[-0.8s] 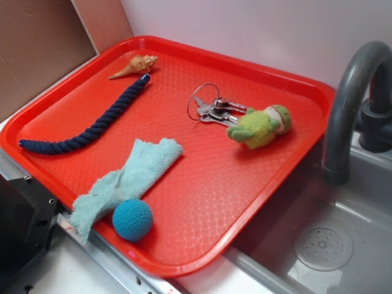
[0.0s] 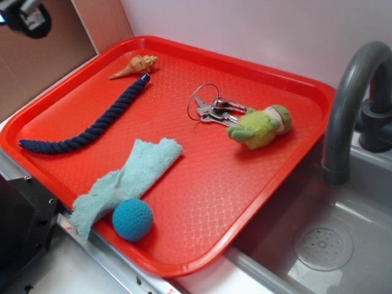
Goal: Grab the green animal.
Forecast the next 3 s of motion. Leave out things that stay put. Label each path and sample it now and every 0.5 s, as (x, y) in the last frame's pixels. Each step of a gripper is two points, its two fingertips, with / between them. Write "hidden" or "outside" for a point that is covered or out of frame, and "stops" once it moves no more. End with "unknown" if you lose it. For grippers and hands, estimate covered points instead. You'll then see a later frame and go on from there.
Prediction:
green plush animal: (260, 127) (260, 127) (260, 127) (260, 127) (263, 131) (262, 127) (250, 123)
robot's right gripper: (9, 21)/(38, 30) (92, 31)/(123, 40) (177, 47)/(211, 62) (239, 81)/(270, 104) (255, 108)/(281, 133) (262, 120)/(286, 145) (270, 127)/(284, 143)

